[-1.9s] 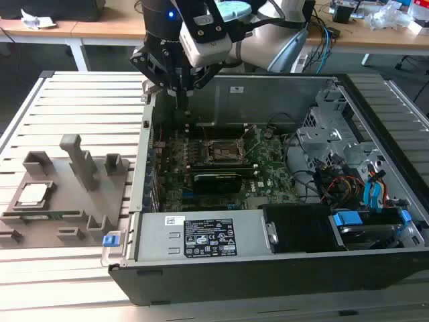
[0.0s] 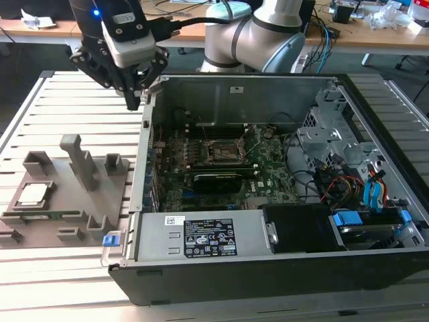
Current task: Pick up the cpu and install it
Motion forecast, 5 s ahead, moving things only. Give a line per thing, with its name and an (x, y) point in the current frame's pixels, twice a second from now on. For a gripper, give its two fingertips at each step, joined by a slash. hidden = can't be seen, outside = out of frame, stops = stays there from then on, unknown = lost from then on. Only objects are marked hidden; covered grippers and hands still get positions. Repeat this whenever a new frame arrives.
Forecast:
gripper: (133, 117)/(132, 117) (118, 117)/(117, 117) (108, 117)/(107, 117) (100, 117)/(100, 117) (88, 117)/(87, 117) (73, 117)/(73, 117) (63, 117)/(62, 117) (49, 117)/(49, 117) (33, 118)/(32, 118) (16, 118)/(16, 118) outside

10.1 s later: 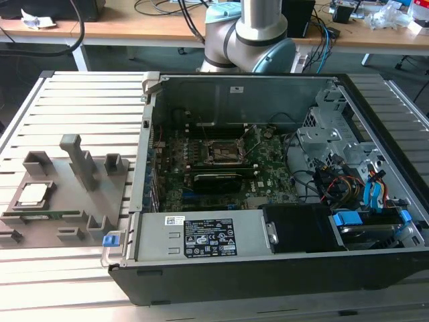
gripper: outside outside (1, 147)/outside (2, 148)/outside (3, 150)/outside (4, 151)/outside (5, 152)/outside (6, 153)/outside (7, 154)/outside (8, 156)/outside (9, 158)/outside

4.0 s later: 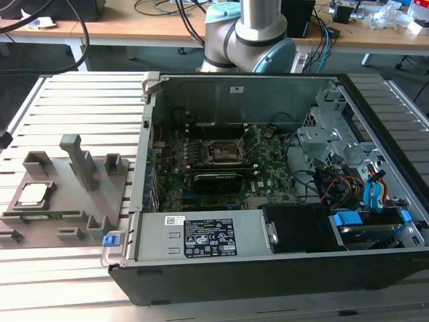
gripper: (7, 154)/outside (8, 156)/outside (9, 158)/outside (11, 160)/outside (14, 164)/outside (17, 165)/outside (20, 169)/outside (22, 172)/outside (24, 174)/outside (25, 175)/(1, 176) (27, 177)/(3, 178)

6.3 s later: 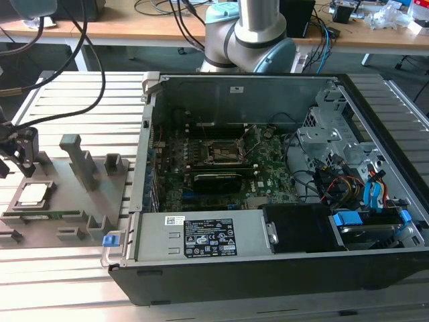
gripper: (30, 182)/(7, 182) (32, 183)/(9, 184) (33, 186)/(11, 186) (34, 187)/(12, 188) (36, 188)/(13, 189) (37, 190)/(15, 191) (38, 191)/(15, 192) (39, 193)/(17, 193) (40, 194)/(19, 195) (41, 196)/(20, 197) (43, 198)/(22, 198)

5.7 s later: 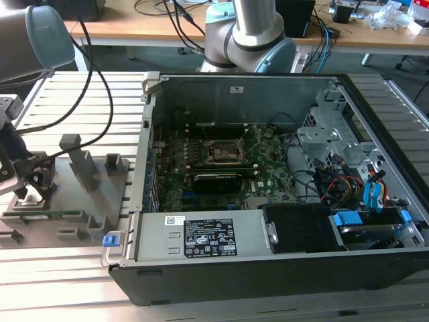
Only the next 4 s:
gripper: (46, 202)/(25, 203) (45, 202)/(25, 203) (46, 202)/(24, 203) (48, 201)/(20, 203) (45, 200)/(17, 202) (47, 202)/(19, 203) (49, 202)/(21, 203) stops

